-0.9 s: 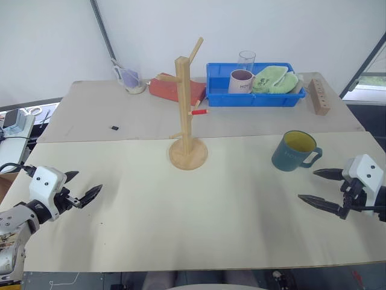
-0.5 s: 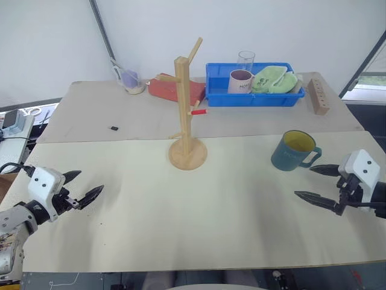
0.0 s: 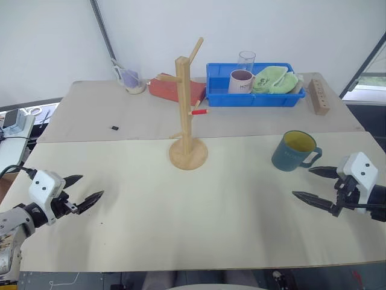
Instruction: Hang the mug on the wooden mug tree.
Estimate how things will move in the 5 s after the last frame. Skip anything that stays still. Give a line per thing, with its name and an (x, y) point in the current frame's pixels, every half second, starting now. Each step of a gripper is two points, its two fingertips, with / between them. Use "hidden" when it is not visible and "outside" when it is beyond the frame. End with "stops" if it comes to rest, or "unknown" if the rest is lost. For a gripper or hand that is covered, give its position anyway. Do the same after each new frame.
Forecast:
teal mug with yellow interior: (294, 150) (294, 150) (294, 150) (294, 150) (294, 150) (268, 153) (224, 139) (205, 132) (197, 130) (192, 134) (192, 135)
left gripper: (83, 176)/(104, 191) (137, 170)/(150, 192) (191, 165)/(197, 194) (233, 161)/(234, 195) (231, 159)/(232, 193) (207, 149)/(214, 181) (163, 144)/(175, 173) (157, 142)/(170, 171) (159, 136)/(172, 165) (142, 128)/(159, 153) (125, 128)/(143, 151)
right gripper: (308, 170)/(292, 192) (311, 169)/(296, 181) (314, 169)/(300, 171) (316, 166)/(305, 159) (312, 158)/(306, 157) (285, 141)/(282, 143) (226, 112)/(225, 116) (203, 103)/(203, 108) (195, 94)/(197, 111) (226, 91)/(224, 121) (241, 101)/(234, 133)

